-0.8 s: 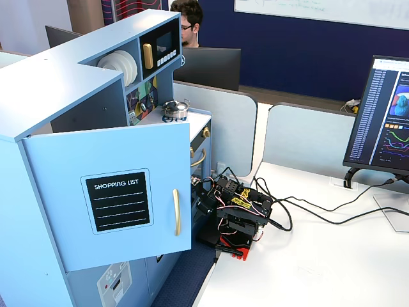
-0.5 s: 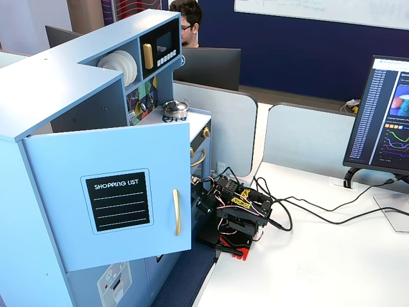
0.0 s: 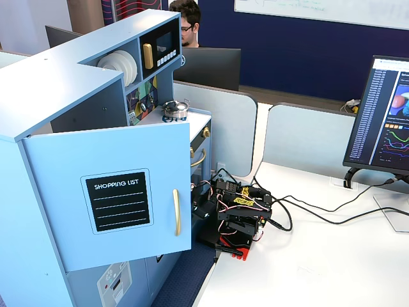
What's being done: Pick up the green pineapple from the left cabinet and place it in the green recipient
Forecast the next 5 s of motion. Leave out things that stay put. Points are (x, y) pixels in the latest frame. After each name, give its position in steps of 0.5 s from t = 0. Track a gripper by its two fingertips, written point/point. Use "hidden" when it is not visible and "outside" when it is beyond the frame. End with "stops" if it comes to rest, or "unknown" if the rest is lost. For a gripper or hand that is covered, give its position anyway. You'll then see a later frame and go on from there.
black robot gripper: (165, 217)/(166, 214) (158, 207)/(158, 200) (144, 206)/(146, 196) (131, 206)/(134, 192) (122, 205)/(125, 190) (119, 203)/(121, 191) (116, 201)/(118, 192) (135, 185)/(138, 177) (154, 156)/(158, 149) (140, 129)/(144, 122) (130, 120)/(137, 113)

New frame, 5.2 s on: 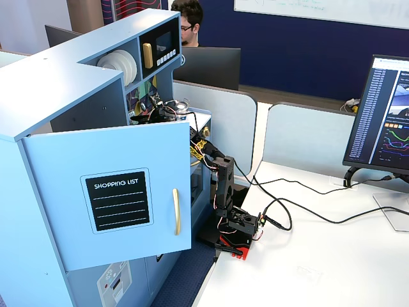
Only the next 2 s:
black robot gripper: (130, 118)/(139, 111) (161, 157)/(165, 151) (170, 199)/(172, 195) (171, 207)/(172, 204) (171, 207)/(173, 204)

